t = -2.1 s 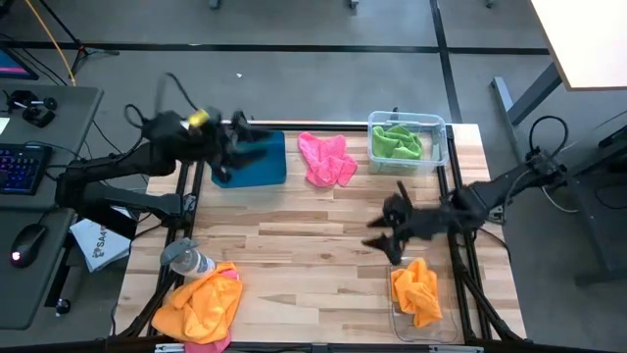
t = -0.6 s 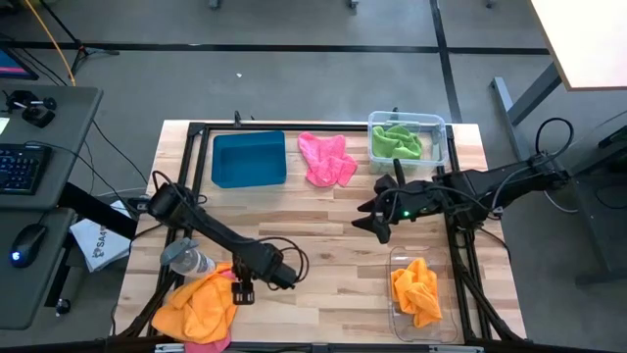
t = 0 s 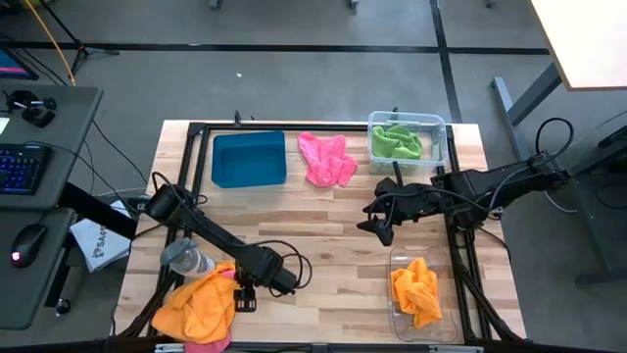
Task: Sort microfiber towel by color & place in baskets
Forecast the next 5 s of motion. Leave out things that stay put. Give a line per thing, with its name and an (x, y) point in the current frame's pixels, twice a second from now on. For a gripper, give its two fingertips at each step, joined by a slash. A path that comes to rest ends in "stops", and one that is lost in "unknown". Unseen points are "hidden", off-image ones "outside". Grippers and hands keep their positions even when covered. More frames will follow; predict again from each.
orange microfiber towel: (200, 307) (200, 307) (246, 268) (301, 234) (322, 211) (322, 196) (325, 188) (326, 185) (359, 218) (418, 257) (428, 277)
pink microfiber towel: (212, 314) (212, 314) (227, 309) (237, 305) stops
robot's left gripper: (237, 278)/(237, 293) (234, 285)/(234, 286) (259, 249)/(259, 249) (299, 211)/(299, 211) (324, 179)/(324, 179) (325, 149)/(325, 149) (329, 149)/(329, 149) (328, 173)/(328, 173) (284, 156)/(289, 170) (270, 176)/(278, 191) (287, 192)/(294, 206)
robot's right gripper: (358, 226)/(364, 212) (358, 226)/(364, 212) (358, 226)/(364, 212) (349, 228)/(351, 213) (340, 201)/(344, 184) (317, 193)/(327, 174) (307, 169)/(326, 154) (318, 163)/(319, 162) (364, 162)/(365, 162) (413, 233)/(413, 233) (420, 262)/(420, 262)

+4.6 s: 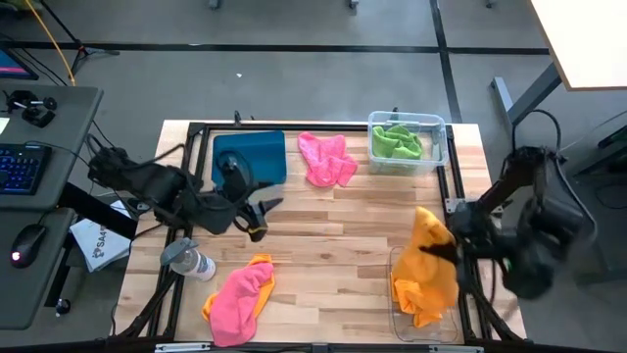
orange microfiber towel: (430, 265) (427, 280) (423, 292) (418, 297) stops
robot's left gripper: (274, 182)/(282, 197) (287, 191)/(294, 206) (287, 193)/(293, 207) (287, 193)/(294, 207) (288, 197)/(294, 211) (289, 196)/(294, 211) (289, 196)/(294, 212) (289, 194)/(295, 209) (289, 193)/(295, 209) (289, 193)/(295, 209) (288, 230)/(290, 246)
robot's right gripper: (420, 245)/(420, 245) (423, 269)/(423, 269) (428, 302)/(428, 302) (416, 307)/(416, 307) (424, 296)/(424, 296) (415, 296)/(417, 293) (431, 300)/(433, 285) (405, 288)/(406, 287) (401, 293)/(401, 293) (415, 286)/(415, 286) (379, 257)/(385, 245)

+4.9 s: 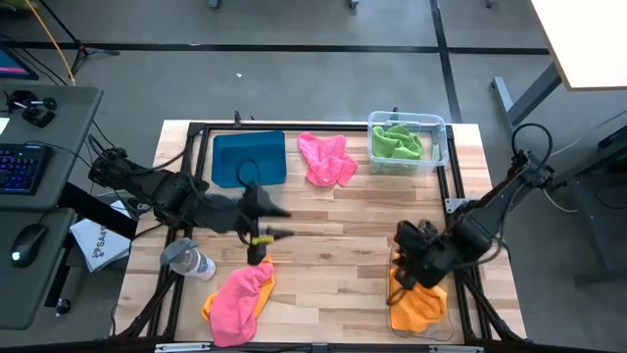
pink microfiber towel: (237, 305) (237, 305) (237, 305) (237, 305) (237, 304) (265, 267) (258, 159) (260, 146) (257, 157) (247, 162) (246, 163)
robot's left gripper: (291, 216)/(294, 232) (261, 266)/(267, 280) (247, 276)/(255, 287) (245, 272)/(255, 281) (248, 270)/(255, 277) (260, 262)/(260, 262) (254, 129)/(254, 129) (252, 119)/(252, 119) (240, 136)/(240, 136) (243, 158)/(243, 158) (242, 151)/(247, 153)
robot's right gripper: (393, 261)/(397, 253) (356, 244)/(362, 228) (364, 248)/(370, 232) (362, 248)/(368, 232) (361, 244)/(368, 228) (361, 244)/(368, 229) (358, 234)/(366, 220) (357, 232)/(366, 218) (357, 233)/(367, 220) (355, 222)/(366, 211) (348, 209)/(361, 202)

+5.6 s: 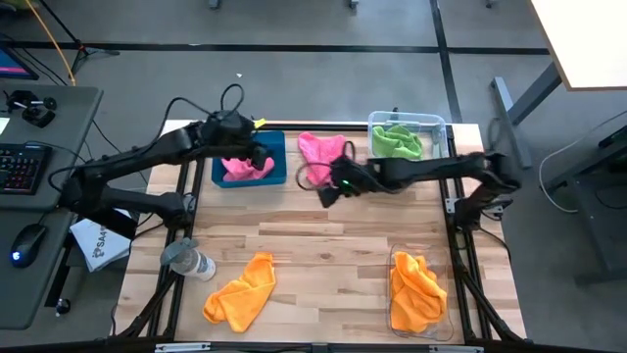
pink microfiber towel: (327, 160) (327, 160) (327, 159) (323, 158) (316, 155) (285, 140) (261, 145) (257, 157) (257, 152) (262, 155) (267, 166)
robot's left gripper: (267, 147)/(273, 152) (264, 122)/(269, 127) (261, 116)/(266, 124) (261, 117)/(266, 125) (246, 98)/(250, 108) (225, 81)/(228, 92) (228, 85)/(232, 95) (228, 85)/(231, 95) (225, 84)/(228, 95) (226, 84)/(230, 95) (244, 107)/(249, 116)
robot's right gripper: (322, 192)/(334, 185) (314, 180)/(326, 172) (318, 173)/(332, 169) (322, 187)/(331, 184) (325, 181)/(325, 181) (290, 137)/(290, 137) (272, 149)/(272, 149) (268, 157)/(273, 154) (252, 147)/(261, 133) (255, 159)/(263, 153) (285, 122)/(296, 111)

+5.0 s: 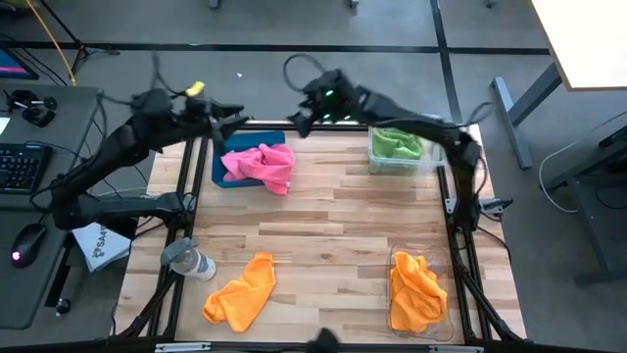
pink microfiber towel: (267, 166) (267, 166) (266, 167) (268, 165) (267, 162) (258, 160) (254, 159) stops
robot's left gripper: (244, 107)/(249, 116) (277, 152)/(282, 161) (280, 164)/(284, 172) (284, 167)/(285, 169) (260, 133)/(260, 133) (242, 154)/(242, 154) (248, 157)/(251, 160) (248, 138)/(258, 146) (260, 173)/(268, 182) (259, 238)/(257, 253) (270, 253)/(267, 268)
robot's right gripper: (285, 122)/(296, 111) (340, 105)/(355, 93) (355, 113)/(371, 102) (356, 112)/(372, 101) (356, 111)/(373, 99) (354, 108)/(371, 96) (354, 107)/(371, 96) (358, 113)/(374, 100) (357, 121)/(371, 106) (354, 145)/(363, 131) (353, 183)/(366, 168)

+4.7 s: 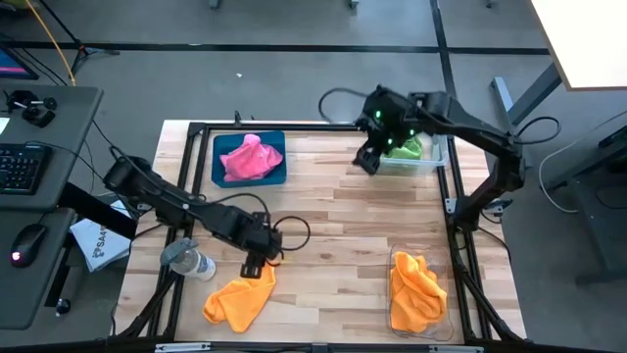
orange microfiber towel: (242, 294) (242, 294) (247, 292) (278, 264) (342, 193) (331, 187) (329, 182) (333, 179) (348, 177) (372, 211) (398, 255)
robot's left gripper: (267, 242)/(265, 257) (265, 251)/(262, 266) (263, 258)/(263, 265) (298, 236)/(298, 236) (323, 179)/(323, 179) (321, 162)/(321, 162) (321, 156)/(321, 156) (329, 169)/(329, 169) (319, 161)/(322, 167) (278, 161)/(286, 174) (297, 182)/(303, 195)
robot's right gripper: (354, 163)/(364, 149) (360, 191)/(374, 175) (367, 206)/(382, 188) (379, 210)/(393, 191) (372, 207)/(386, 188) (329, 207)/(342, 184) (316, 188)/(331, 167) (312, 179)/(322, 166) (339, 169)/(339, 168) (393, 189)/(393, 189) (421, 264)/(421, 264)

